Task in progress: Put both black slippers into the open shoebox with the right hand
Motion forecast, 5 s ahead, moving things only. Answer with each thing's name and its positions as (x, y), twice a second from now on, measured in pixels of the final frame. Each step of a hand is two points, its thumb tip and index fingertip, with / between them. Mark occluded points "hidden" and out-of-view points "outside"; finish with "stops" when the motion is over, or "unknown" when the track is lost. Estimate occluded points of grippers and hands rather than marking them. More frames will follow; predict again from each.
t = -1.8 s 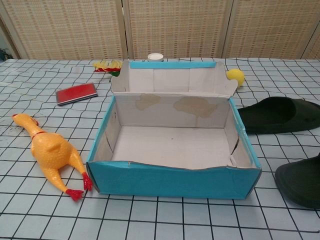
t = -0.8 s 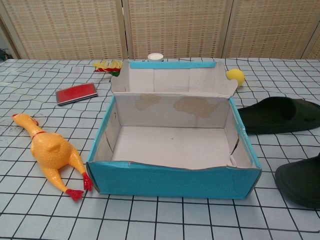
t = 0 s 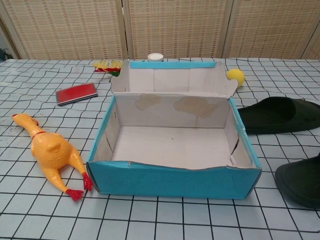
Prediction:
black slipper: (306, 182) (305, 176) (307, 155) (297, 114) (241, 101) (174, 110) (168, 120) (174, 131) (178, 140) (181, 149) (182, 152)
turquoise shoebox: (174, 135) (174, 135) (174, 135) (174, 135) (174, 135) (174, 135) (174, 135) (179, 137) (183, 138) stops
right robot hand: outside outside outside outside (270, 128)/(226, 73) (189, 133)/(165, 85) (181, 142)/(158, 96) (188, 152)/(165, 107) (189, 162)/(169, 118) (196, 165)/(168, 116) (205, 145)/(177, 88)

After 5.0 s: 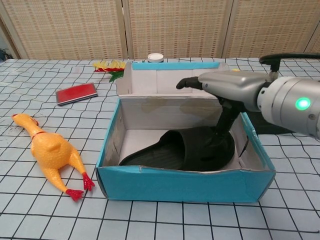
black slipper: (182, 152) (182, 152) (182, 152) (182, 152) (182, 152) (181, 152) (177, 153) (170, 154) (158, 156) stops
black slipper: (278, 116) (278, 116) (278, 116) (278, 116) (278, 116) (278, 116) (281, 112) (282, 91) (277, 74) (269, 62) (231, 68)
turquoise shoebox: (183, 138) (183, 138) (183, 138) (183, 138) (183, 138) (182, 138) (177, 140) (168, 140) (155, 142) stops
right robot hand: (205, 145)/(177, 88) (278, 113)/(252, 59) (281, 119)/(258, 74) (283, 125)/(263, 87) (284, 128)/(265, 92) (285, 134)/(266, 100) (287, 129)/(271, 96) (290, 109)/(272, 74) (284, 94)/(262, 55) (274, 87)/(252, 45) (231, 96)/(206, 50)

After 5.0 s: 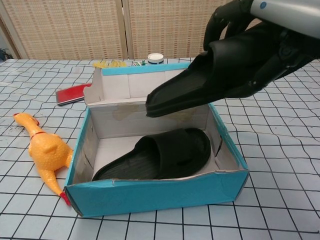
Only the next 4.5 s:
black slipper: (157, 157) (157, 157) (158, 156) (158, 155) (159, 156) (163, 155) stops
black slipper: (231, 68) (173, 105) (165, 110) (158, 116) (158, 127) (165, 131) (165, 132) (162, 125) (161, 123) (161, 122)
turquoise shoebox: (154, 143) (154, 143) (154, 141) (154, 140) (157, 141) (165, 138) (167, 137) (163, 139) stops
right robot hand: (231, 96)/(206, 50) (182, 124)/(159, 89) (172, 125)/(153, 93) (163, 129)/(148, 99) (164, 140)/(149, 110) (172, 146)/(159, 119) (170, 148)/(160, 119) (172, 149)/(154, 97) (180, 138)/(157, 75) (201, 106)/(184, 71)

